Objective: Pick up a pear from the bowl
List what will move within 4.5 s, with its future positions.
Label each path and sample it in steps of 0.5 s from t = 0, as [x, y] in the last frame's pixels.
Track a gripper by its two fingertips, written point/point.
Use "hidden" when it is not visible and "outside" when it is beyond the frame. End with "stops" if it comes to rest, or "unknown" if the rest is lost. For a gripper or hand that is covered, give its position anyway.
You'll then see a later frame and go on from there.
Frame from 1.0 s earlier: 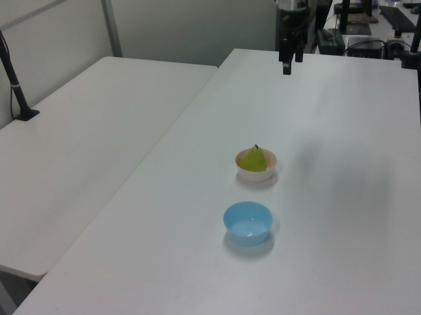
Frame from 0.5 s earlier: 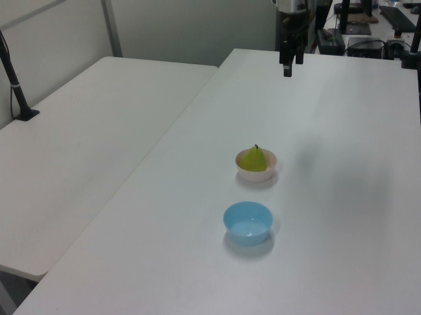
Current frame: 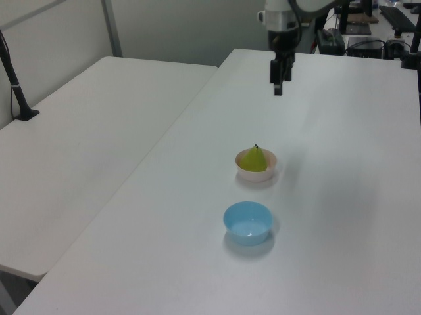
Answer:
green pear: [253, 161] [253, 161] [254, 161] [253, 158] [251, 150] [255, 123] [270, 94] [275, 109] [272, 124] [272, 124]
gripper: [287, 82]/[278, 95] [266, 125]/[260, 141] [256, 147]/[252, 166] [256, 151]/[254, 166] [255, 154]/[252, 167] [257, 115]/[253, 128] [277, 86]/[271, 96] [279, 105]/[274, 115] [276, 116]/[270, 129] [277, 87]/[268, 102]

